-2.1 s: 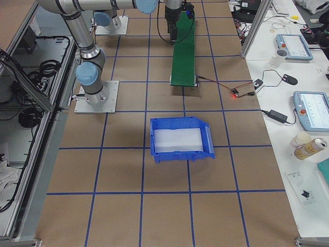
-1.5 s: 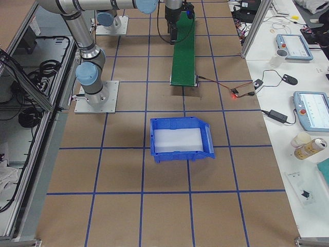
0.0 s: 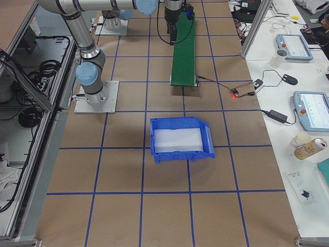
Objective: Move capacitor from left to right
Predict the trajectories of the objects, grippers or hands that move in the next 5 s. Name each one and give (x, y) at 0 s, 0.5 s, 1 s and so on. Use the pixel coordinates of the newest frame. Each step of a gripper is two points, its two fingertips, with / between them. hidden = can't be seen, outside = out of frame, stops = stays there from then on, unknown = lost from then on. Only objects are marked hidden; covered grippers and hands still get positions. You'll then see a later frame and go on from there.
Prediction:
robot's left gripper: outside outside outside outside outside outside outside outside outside outside/(183, 1) (186, 7)/(186, 9)

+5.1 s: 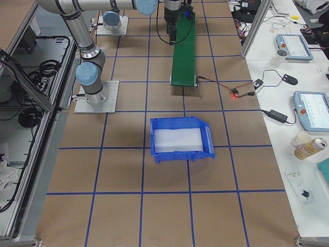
robot's left gripper: (186, 8)/(186, 10) (186, 11)/(186, 13) (186, 13)/(186, 15) (186, 15)/(186, 17) (189, 15)/(189, 19) (181, 3)/(181, 8) outside stops
robot's right gripper: (169, 35)/(171, 45) (169, 35)/(171, 45) (169, 34)/(171, 45) (168, 34)/(171, 45) (168, 34)/(171, 45) (168, 35)/(171, 45) (174, 40)/(176, 50) (188, 52)/(190, 63) (186, 60)/(188, 71) (185, 62)/(187, 73) (185, 62)/(186, 74)

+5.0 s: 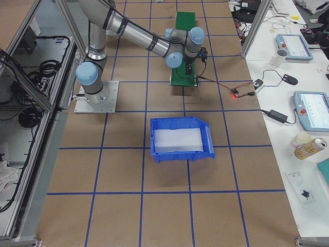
small dark capacitor: hidden hidden hidden hidden hidden hidden hidden hidden (186, 71) (191, 72) (190, 91)
robot's right gripper: (185, 62)/(186, 74) (185, 63)/(185, 75) (185, 64)/(185, 75) (185, 64)/(185, 75) (185, 62)/(185, 74) (184, 58)/(184, 70) (184, 57)/(183, 69) (184, 60)/(183, 71) (183, 67)/(183, 73) (188, 69)/(188, 72) (192, 82)/(194, 86)

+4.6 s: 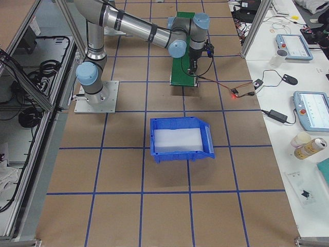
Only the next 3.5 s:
small dark capacitor: (192, 73) (189, 98) (187, 123) (185, 141) (185, 142) stops
robot's right gripper: (190, 70)/(190, 73) (192, 90)/(194, 94) (186, 125)/(189, 130) (184, 138)/(187, 143) (185, 121)/(194, 132) (184, 79)/(191, 91) (175, 44)/(179, 55) (169, 30)/(171, 40)

